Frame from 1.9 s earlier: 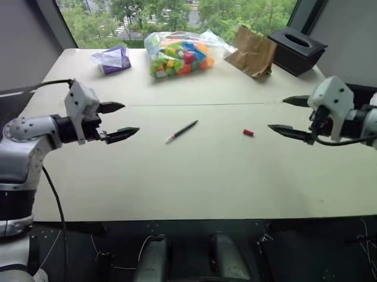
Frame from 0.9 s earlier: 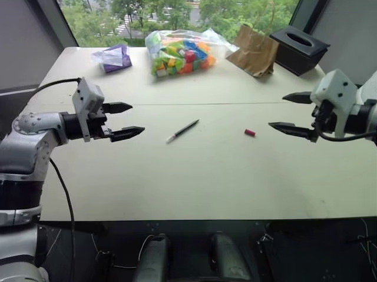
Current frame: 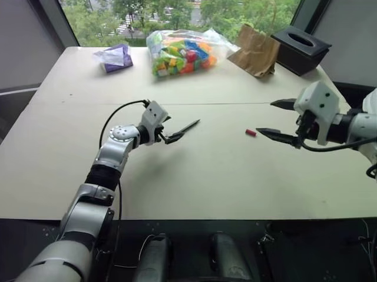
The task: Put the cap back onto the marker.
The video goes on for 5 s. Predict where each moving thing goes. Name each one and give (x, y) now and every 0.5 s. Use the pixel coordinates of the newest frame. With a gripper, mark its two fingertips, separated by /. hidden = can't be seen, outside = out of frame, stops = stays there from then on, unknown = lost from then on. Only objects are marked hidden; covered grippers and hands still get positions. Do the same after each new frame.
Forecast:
black marker: (183, 132) (183, 132) (183, 132) (167, 123) (157, 121) (155, 121) (153, 120) (157, 129) (169, 134) (178, 137) (180, 138)
red marker cap: (250, 133) (250, 133) (250, 133) hidden hidden hidden (250, 133) (242, 130) (223, 129) (211, 131) (211, 133)
left gripper: (171, 118)/(185, 133) (177, 121)/(190, 134) (184, 128)/(187, 131) (168, 121)/(171, 124) (159, 119)/(162, 122) (157, 118)/(160, 122) (155, 118)/(157, 121) (158, 127)/(160, 130) (170, 132)/(171, 136) (179, 134)/(181, 139) (180, 136)/(181, 140)
right gripper: (270, 104)/(255, 129) (269, 106)/(254, 130) (269, 106)/(254, 130) (258, 111)/(243, 129) (253, 117)/(239, 131) (250, 123)/(240, 134) (247, 130)/(240, 137) (239, 128)/(237, 132) (220, 126)/(218, 131) (208, 128)/(206, 133) (208, 130)/(207, 135)

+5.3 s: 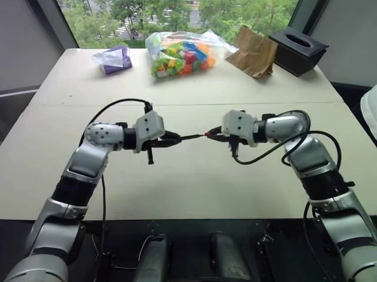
black marker: (180, 139) (181, 140) (182, 141) (183, 142) (184, 143) (183, 143) (184, 145) (185, 144) (185, 144) (172, 145) (131, 146)
red marker cap: (211, 134) (211, 136) (211, 137) (209, 138) (207, 140) (207, 142) (206, 145) (206, 144) (207, 143) (193, 141) (146, 135)
left gripper: (181, 136)/(182, 140) (181, 138)/(182, 142) (181, 139)/(182, 143) (182, 140)/(182, 144) (182, 141)/(182, 145) (181, 141)/(181, 145) (183, 143)/(183, 147) (183, 142)/(183, 147) (184, 142)/(184, 147) (171, 143)/(172, 147) (131, 145)/(134, 148)
right gripper: (208, 132)/(207, 137) (208, 134)/(207, 138) (208, 135)/(206, 139) (206, 136)/(205, 141) (204, 138)/(203, 143) (203, 139)/(202, 145) (203, 142)/(202, 147) (203, 141)/(202, 146) (201, 140)/(201, 150) (200, 135)/(201, 160) (207, 119)/(204, 149)

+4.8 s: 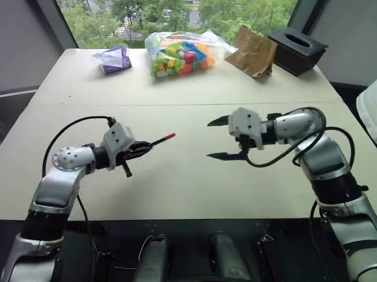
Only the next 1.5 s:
black marker: (151, 145) (102, 148) (98, 155) (114, 158)
red marker cap: (170, 136) (110, 132) (104, 140) (115, 139)
left gripper: (151, 143)/(153, 147) (101, 147)/(105, 150) (97, 155)/(101, 156) (82, 154)/(114, 156)
right gripper: (207, 125)/(206, 155) (207, 110)/(201, 140) (210, 113)/(204, 143) (212, 112)/(206, 142)

